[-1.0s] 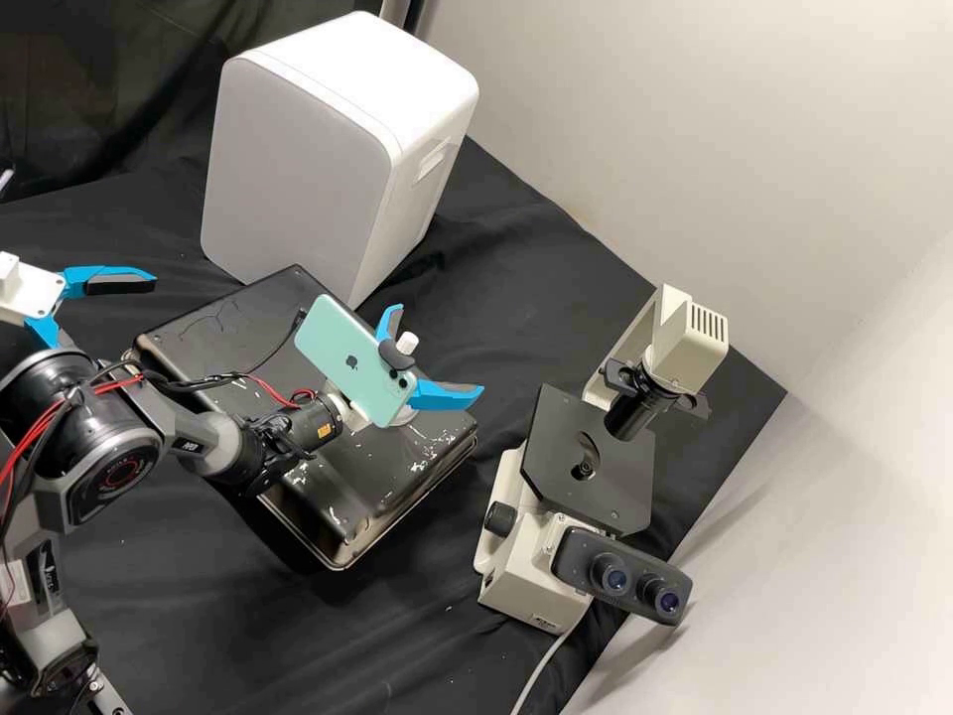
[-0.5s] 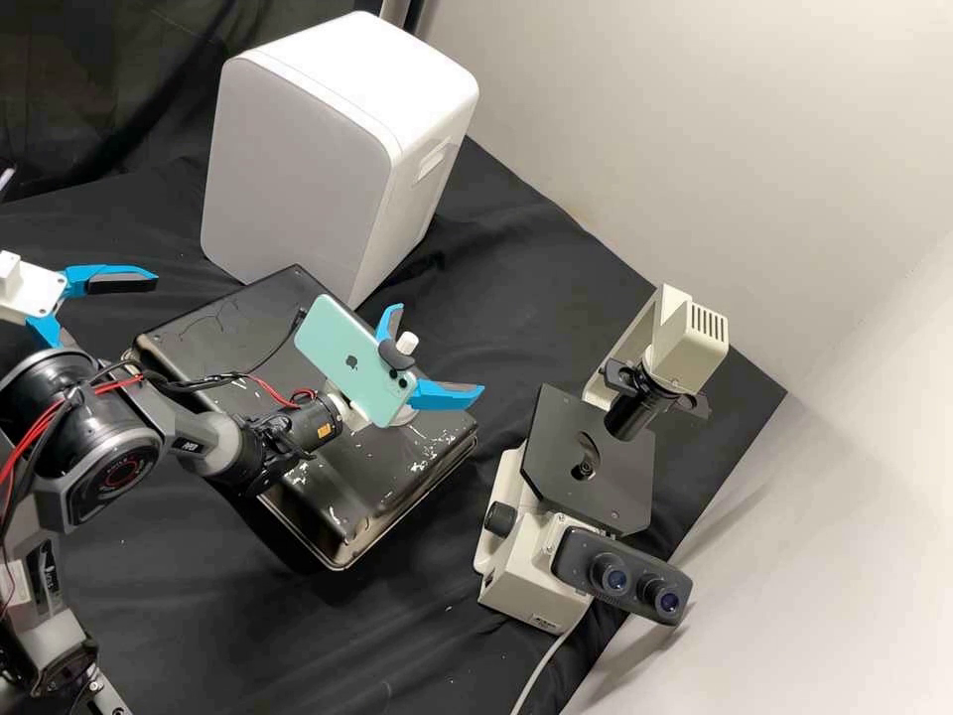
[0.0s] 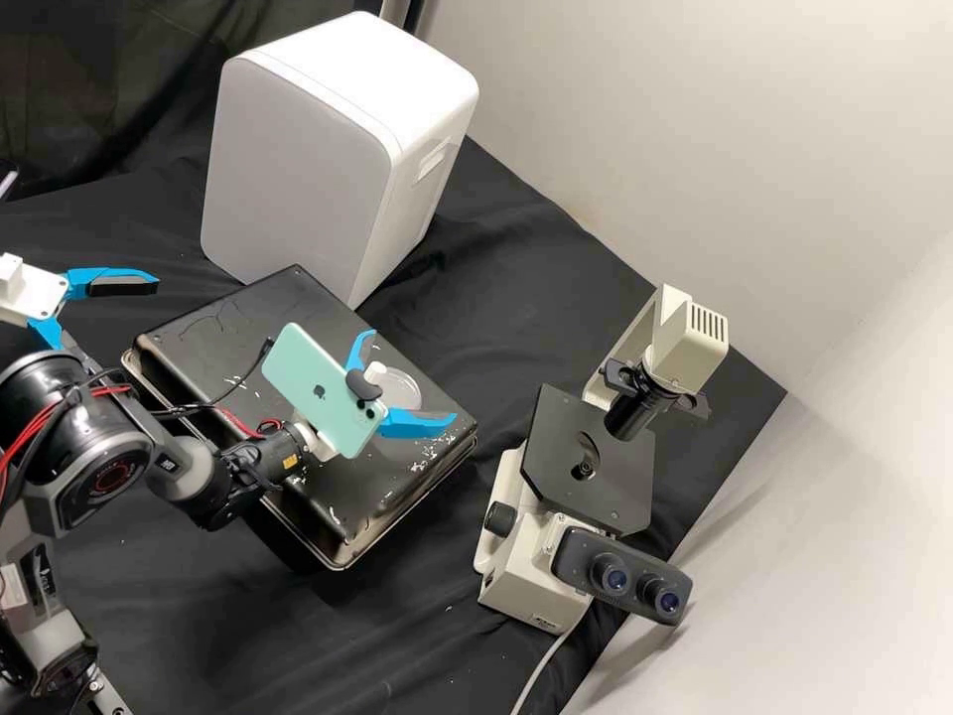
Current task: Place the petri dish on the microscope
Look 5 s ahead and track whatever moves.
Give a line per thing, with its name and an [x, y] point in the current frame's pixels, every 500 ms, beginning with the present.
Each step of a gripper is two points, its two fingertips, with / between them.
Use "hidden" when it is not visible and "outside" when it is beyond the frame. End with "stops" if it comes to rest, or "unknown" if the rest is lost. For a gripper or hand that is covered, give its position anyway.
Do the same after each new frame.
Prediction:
clear petri dish: [387, 396] [387, 396] [388, 396] [390, 396] [392, 397] [396, 398] [398, 401] [414, 403] [436, 405] [463, 414] [492, 427]
right gripper: [375, 331]/[457, 414] [349, 351]/[429, 433] [359, 349]/[439, 430] [370, 346]/[448, 426] [377, 347]/[449, 421] [383, 350]/[447, 416] [390, 352]/[449, 417] [408, 352]/[465, 421] [432, 351]/[488, 428] [461, 359]/[514, 441] [493, 373]/[542, 456]

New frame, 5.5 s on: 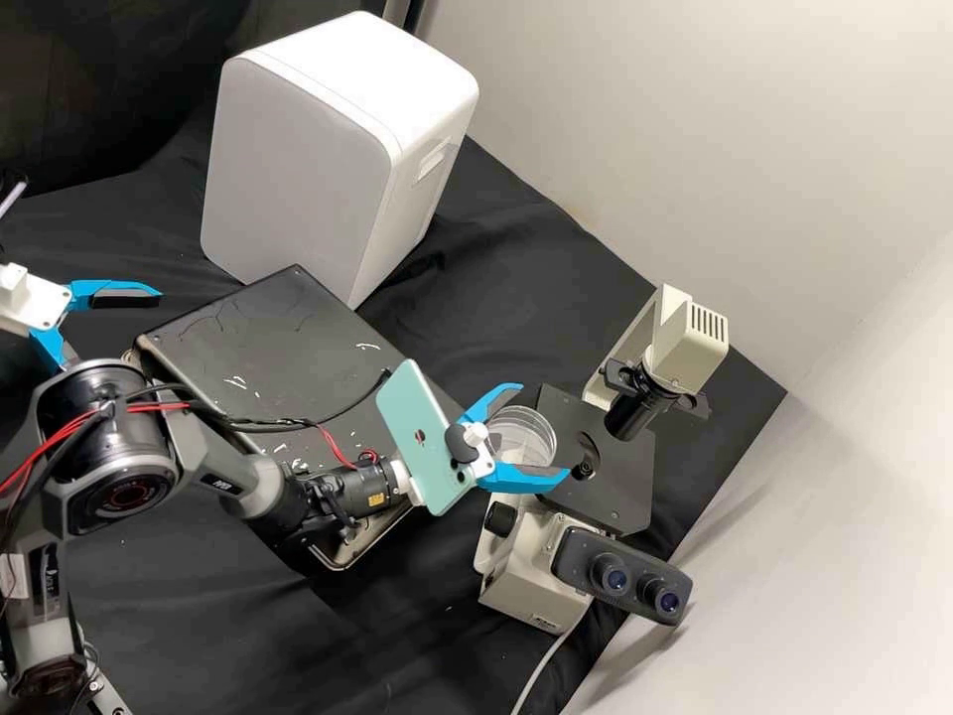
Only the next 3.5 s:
clear petri dish: [520, 439] [529, 456] [543, 462] [564, 460] [579, 454] [588, 446] [581, 447] [564, 441]
left gripper: [162, 293]/[101, 389] [162, 293]/[106, 390] [163, 293]/[112, 391] [164, 292]/[114, 390] [165, 292]/[116, 388] [167, 291]/[120, 387] [167, 284]/[126, 381] [167, 265]/[133, 366]
right gripper: [523, 386]/[569, 471] [533, 404]/[577, 487] [548, 410]/[592, 491] [569, 409]/[611, 488] [586, 405]/[625, 481] [593, 396]/[634, 472] [581, 397]/[628, 487] [560, 390]/[610, 493]

